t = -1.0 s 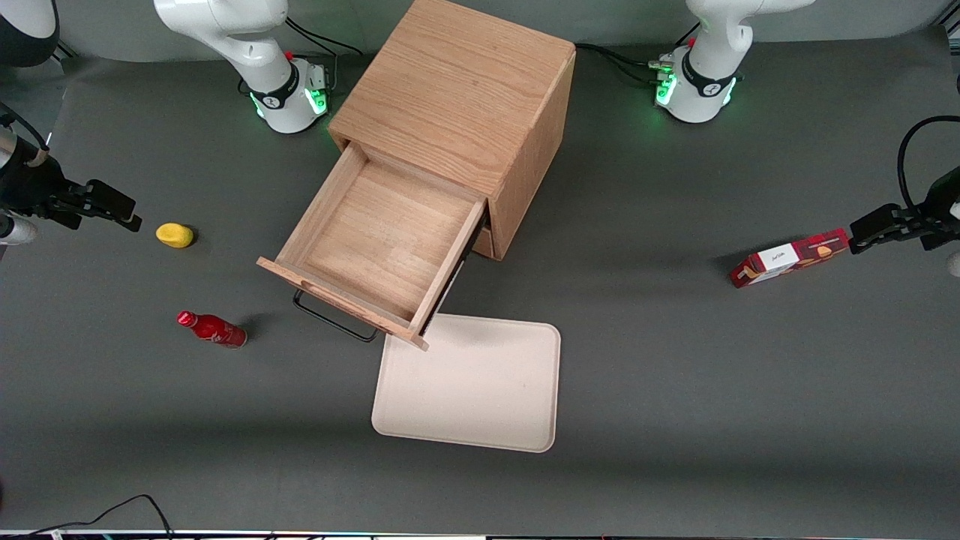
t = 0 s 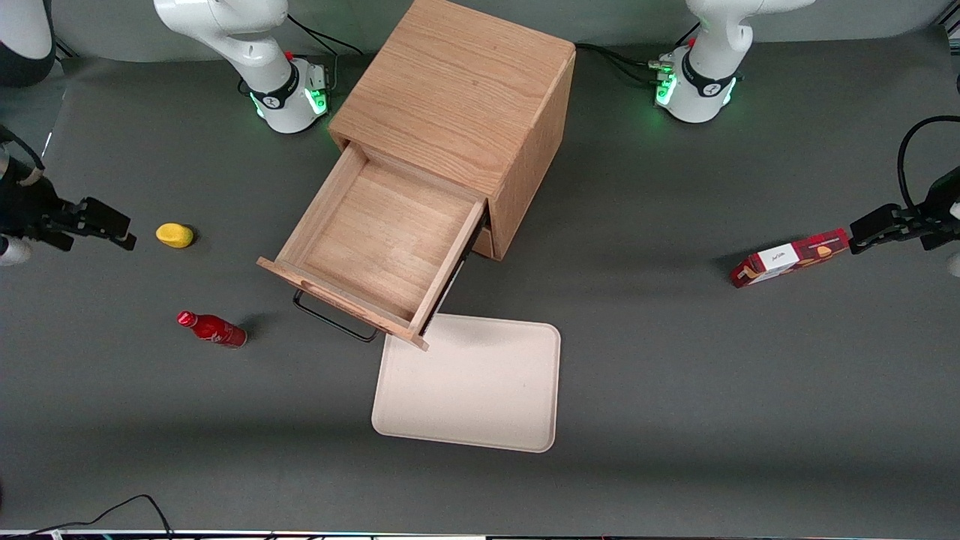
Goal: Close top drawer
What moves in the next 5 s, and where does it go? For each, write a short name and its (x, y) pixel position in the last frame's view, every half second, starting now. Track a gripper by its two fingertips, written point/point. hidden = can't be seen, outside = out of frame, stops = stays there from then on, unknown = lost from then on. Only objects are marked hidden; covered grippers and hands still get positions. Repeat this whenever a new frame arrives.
wooden top drawer: (381, 241) (381, 241) (381, 241) (381, 241) (381, 241) (383, 238) (386, 233) (391, 225) (398, 216) (404, 207) (415, 192)
gripper: (76, 248)/(133, 247) (154, 329)/(208, 307) (258, 352)/(290, 316) (283, 350)/(309, 313) (301, 343)/(325, 307) (309, 341)/(334, 304) (317, 339)/(341, 302) (322, 336)/(346, 300) (337, 327)/(359, 289) (347, 311)/(369, 273) (359, 290)/(382, 253)

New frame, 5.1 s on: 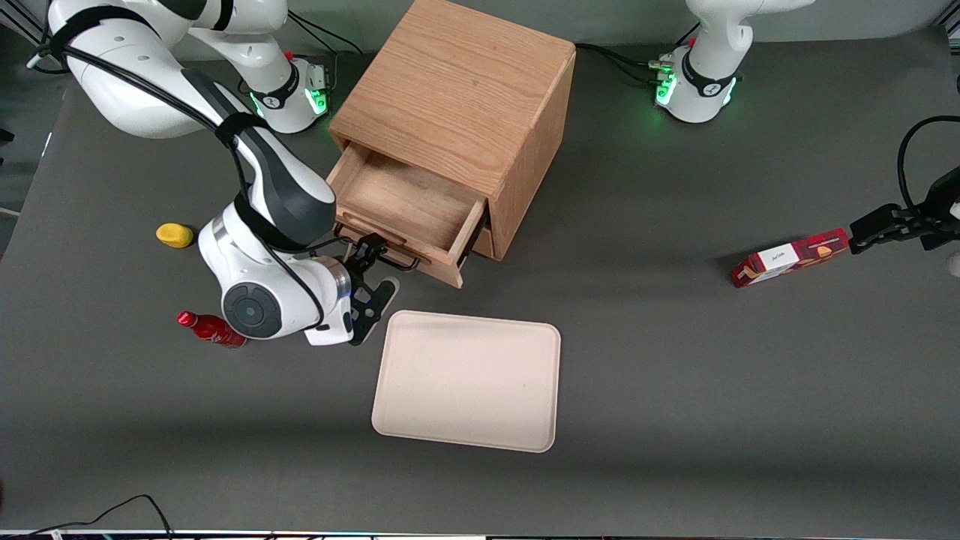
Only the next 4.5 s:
wooden top drawer: (417, 189) (425, 175) (436, 159) (443, 146) (448, 137) stops
gripper: (360, 286)/(383, 249) (368, 268)/(392, 231) (377, 252)/(401, 215) (381, 242)/(406, 206) (387, 233)/(412, 197) (389, 230)/(414, 194) (389, 229)/(414, 193) (386, 227)/(412, 191) (373, 226)/(404, 189) (304, 244)/(348, 215)

